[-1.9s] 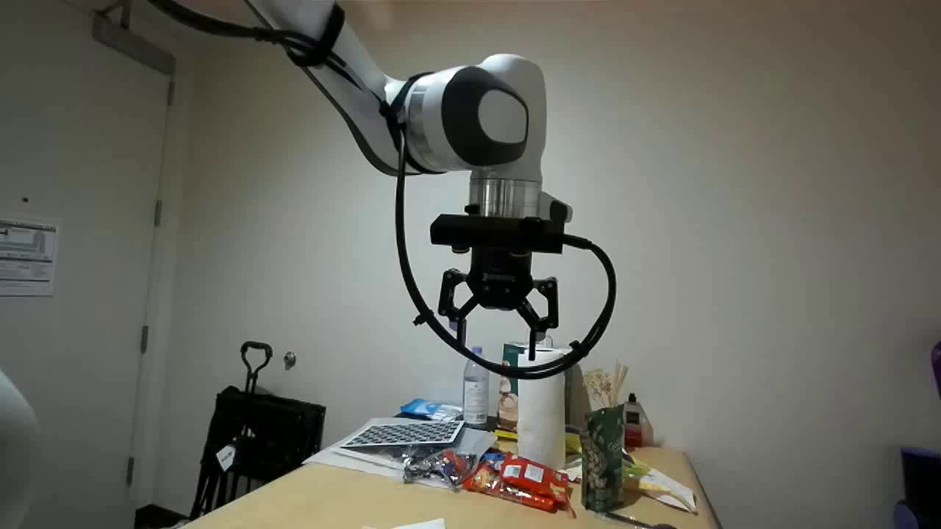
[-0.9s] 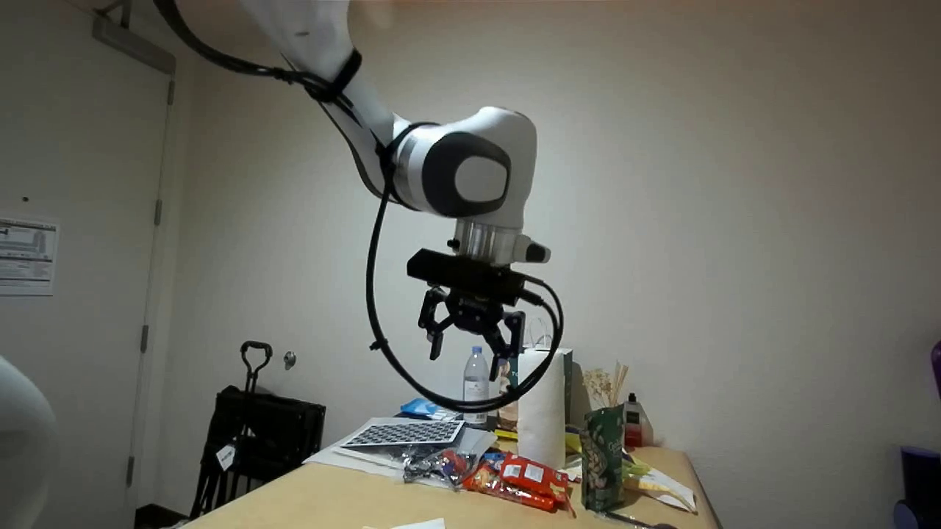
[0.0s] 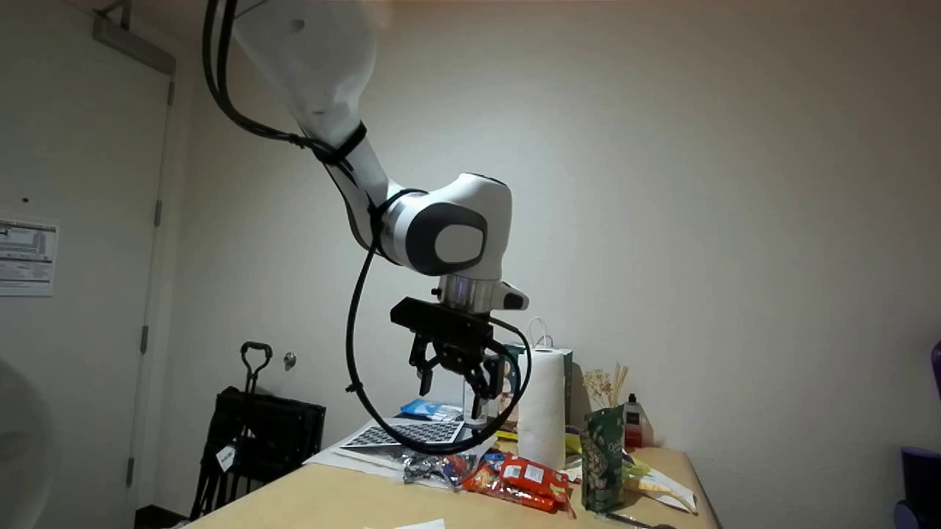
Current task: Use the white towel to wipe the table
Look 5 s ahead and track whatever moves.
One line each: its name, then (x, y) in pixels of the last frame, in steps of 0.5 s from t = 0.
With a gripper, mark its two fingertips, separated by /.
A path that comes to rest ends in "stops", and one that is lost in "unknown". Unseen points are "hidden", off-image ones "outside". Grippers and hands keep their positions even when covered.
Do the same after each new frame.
white towel: (418, 526) (418, 526) (418, 526) (418, 526) (418, 526) (418, 526) (418, 526) (418, 526) (426, 525) (424, 522) (366, 513)
gripper: (474, 416)/(427, 395) (449, 482)/(405, 453) (442, 491)/(398, 462) (399, 520)/(366, 490) (403, 524)/(371, 494) outside/(401, 512) outside outside outside outside (361, 517)/(361, 517)

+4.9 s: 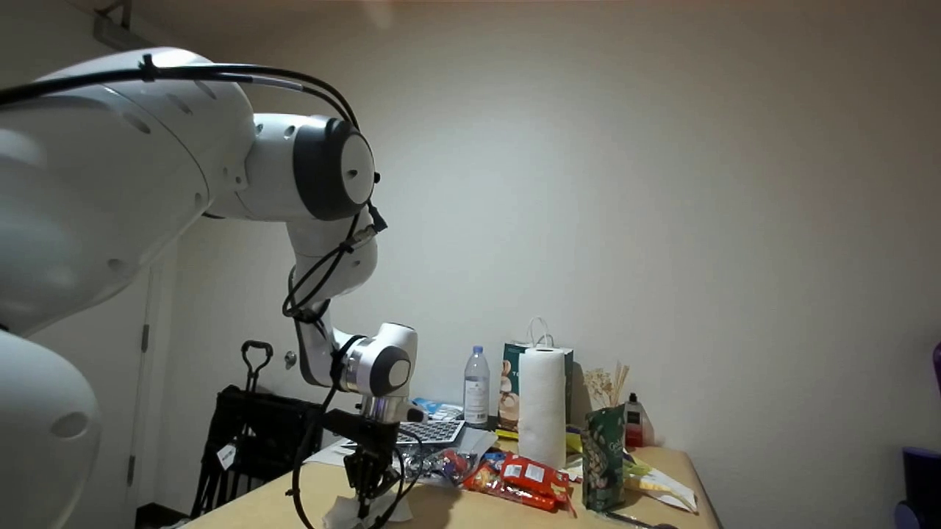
white towel: (366, 513) (363, 511) (329, 504) (293, 497) (276, 489) (303, 484) (324, 482) (353, 484) (360, 486) (410, 497) (439, 504)
gripper: (363, 518)/(362, 518) (361, 516)/(361, 516) (299, 504)/(299, 504) (292, 500)/(291, 500) (272, 497)/(271, 496) (301, 487)/(300, 487) (311, 483)/(310, 483) (351, 486)/(350, 486) (356, 490)/(356, 490) (415, 504)/(415, 504) (420, 506)/(419, 506)

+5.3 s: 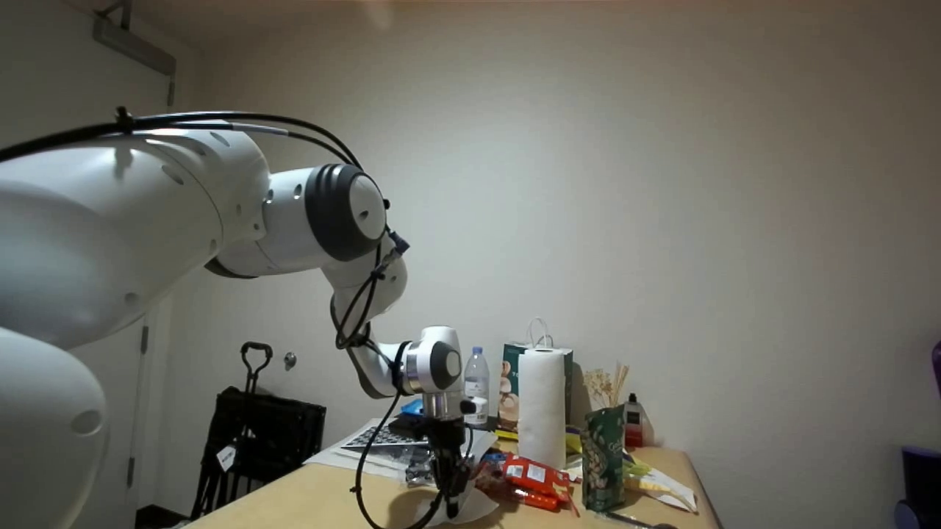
white towel: (457, 508) (469, 513) (466, 516) (459, 519) (451, 520) (436, 523) (420, 522) (393, 520) (369, 519) (337, 516) (325, 512)
gripper: (452, 516)/(452, 516) (464, 521)/(464, 521) (459, 527)/(459, 526) outside outside outside outside outside outside outside (329, 527)/(328, 527)

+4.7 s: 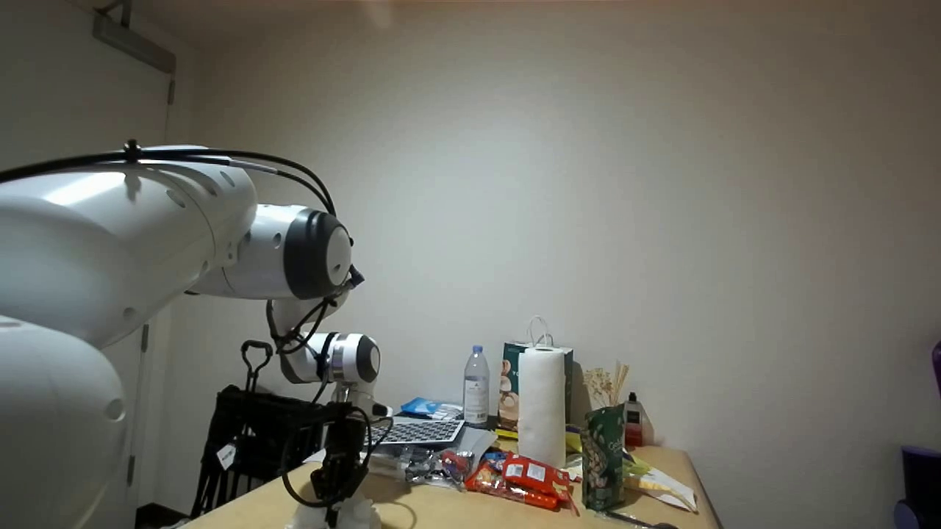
white towel: (335, 516) (317, 509) (301, 501) (274, 496) (272, 494) (302, 487) (318, 483) (330, 481) (340, 482) (368, 486) (394, 490)
gripper: (330, 528)/(330, 528) (313, 518)/(312, 518) (297, 509)/(296, 509) (274, 504)/(273, 504) (265, 501)/(264, 501) (305, 489)/(304, 489) (308, 488)/(308, 488) (333, 488)/(332, 488) (336, 488)/(335, 488) (379, 497)/(378, 497) (384, 498)/(383, 498)

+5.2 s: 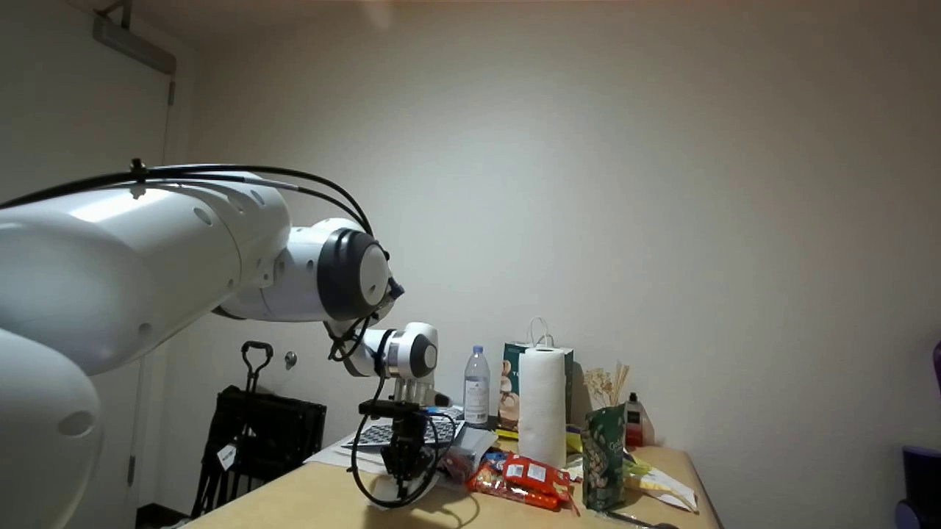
white towel: (403, 491) (432, 498) (443, 504) (454, 511) (454, 517) (450, 520) hidden hidden hidden (455, 517) (471, 513)
gripper: (400, 501)/(399, 501) (430, 510)/(429, 510) (455, 518)/(455, 518) (455, 518)/(455, 518) outside outside outside outside outside outside (478, 516)/(477, 516)

